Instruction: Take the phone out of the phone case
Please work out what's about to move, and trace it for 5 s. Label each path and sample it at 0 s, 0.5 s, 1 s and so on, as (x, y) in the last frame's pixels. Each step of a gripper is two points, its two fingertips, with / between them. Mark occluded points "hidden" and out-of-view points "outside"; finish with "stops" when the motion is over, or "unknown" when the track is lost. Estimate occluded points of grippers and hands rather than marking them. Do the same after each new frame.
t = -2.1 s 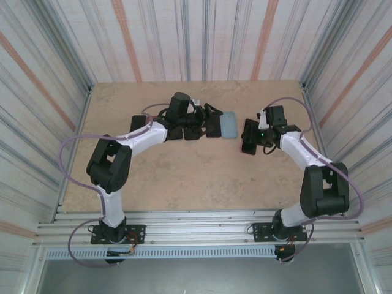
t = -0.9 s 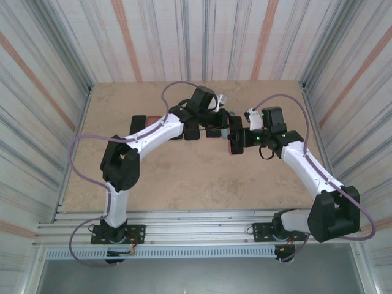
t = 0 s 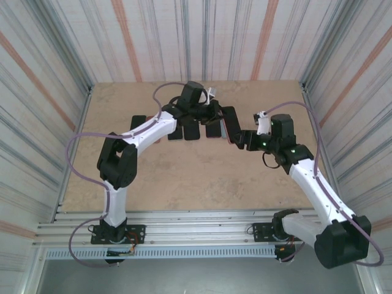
black smartphone: (232, 125) (231, 116) (232, 110) (232, 103) (233, 99) (232, 97) (233, 99) (217, 98) (212, 108) (211, 112) (210, 113)
pink phone case: (231, 125) (230, 116) (231, 110) (232, 103) (233, 99) (232, 98) (233, 100) (217, 99) (212, 108) (211, 112) (210, 113)
robot's left gripper: (227, 115)/(229, 114) (224, 107)/(225, 106) (225, 100)/(225, 98) (224, 97)/(224, 95) (223, 94)/(223, 92) (222, 92)/(222, 90) (225, 91)/(226, 90) (211, 88)/(211, 87) (210, 97)/(210, 97) (210, 100)/(209, 101) (209, 100)/(208, 101)
robot's right gripper: (231, 136)/(245, 136) (235, 133)/(239, 137) (236, 123)/(237, 126) (236, 119)/(236, 121) (235, 115)/(236, 116) (234, 117)/(235, 117) (238, 120)/(240, 122) (235, 124)/(241, 122) (220, 133)/(222, 128) (218, 134)/(218, 132) (217, 136)/(218, 133)

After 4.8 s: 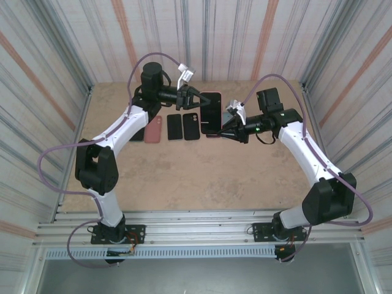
black smartphone: (211, 113) (210, 113) (209, 113) (209, 112) (210, 112) (210, 113) (211, 105) (213, 98) (214, 96) stops
pink phone case: (211, 113) (210, 113) (209, 113) (209, 112) (210, 112) (210, 113) (211, 105) (213, 99) (214, 97) stops
robot's left gripper: (209, 101)/(209, 102) (209, 101)/(208, 101) (209, 101)/(209, 102) (209, 100)/(209, 101) (209, 99)/(209, 99) (209, 101)/(209, 101) (209, 93)/(209, 92) (209, 85)/(209, 84) stops
robot's right gripper: (218, 135)/(218, 132) (217, 137)/(217, 134) (217, 137)/(217, 136) (218, 135)/(218, 133) (218, 130)/(218, 129) (213, 125)/(215, 121) (213, 124)/(216, 122) (215, 111)/(217, 112) (217, 108)/(218, 108) (220, 106)/(220, 107) (220, 103)/(220, 104)

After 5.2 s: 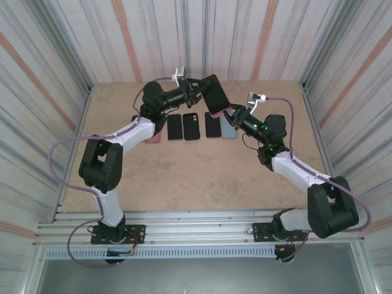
black smartphone: (214, 95) (213, 94) (214, 89) (214, 83) (214, 82) (213, 81) (213, 81) (214, 81) (218, 84) (220, 87) (227, 95)
pink phone case: (214, 96) (213, 96) (214, 91) (214, 86) (214, 85) (214, 85) (213, 85) (215, 86) (218, 90) (237, 94) (253, 99)
robot's left gripper: (210, 86)/(209, 82) (210, 94)/(209, 82) (203, 98)/(203, 85) (215, 106)/(215, 93) (214, 103)/(214, 92) (213, 102)/(212, 94) (210, 98)/(210, 92) (211, 94)/(211, 90) (212, 92)/(212, 90) (217, 96)/(217, 94) (222, 102)/(222, 100)
robot's right gripper: (219, 104)/(219, 104) (218, 103)/(218, 103) (218, 99)/(218, 99) (217, 93)/(217, 93) (217, 92)/(217, 93) (215, 93)/(215, 94) (213, 93)/(213, 94) (215, 92)/(215, 92) (217, 96)/(217, 97) (238, 103)/(238, 104) (261, 107)/(262, 108)

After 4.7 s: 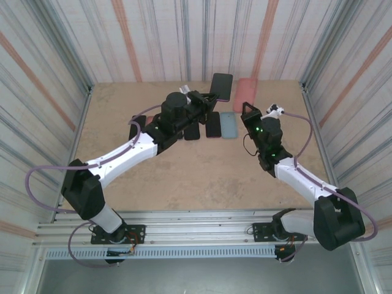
black smartphone: (221, 88) (233, 101) (245, 115) (248, 117) (250, 119) (251, 122) (251, 125) stops
pink phone case: (246, 96) (259, 101) (272, 107) (273, 113) (273, 117) (273, 118) (273, 119) (272, 119) (270, 119) stops
robot's left gripper: (217, 96)/(217, 94) (227, 109)/(228, 108) (243, 121)/(243, 119) (245, 123)/(246, 122) (248, 124)/(248, 123) (250, 126)/(251, 124) (248, 137)/(251, 130) (249, 140)/(254, 127) (246, 140)/(251, 127) (245, 128)/(251, 114) (245, 129)/(251, 114)
robot's right gripper: (245, 104)/(245, 105) (267, 108)/(268, 109) (273, 114)/(274, 115) (273, 121)/(274, 122) (274, 122)/(274, 124) (273, 123)/(274, 125) (273, 124)/(274, 125) (273, 124)/(274, 125) (273, 125)/(273, 126) (270, 123)/(270, 124) (267, 122)/(270, 128)

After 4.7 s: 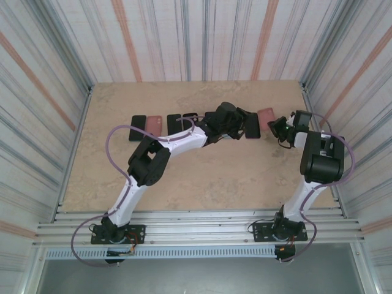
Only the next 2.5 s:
robot's left gripper: (245, 129)/(251, 114) (246, 128)/(252, 114) (245, 128)/(251, 114) (234, 122)/(243, 108) (196, 109)/(212, 109) (144, 134)/(163, 137)
robot's right gripper: (268, 123)/(269, 125) (268, 124)/(272, 131) (271, 125)/(276, 134) (273, 120)/(282, 132) (249, 121)/(266, 126) (252, 135)/(271, 134)

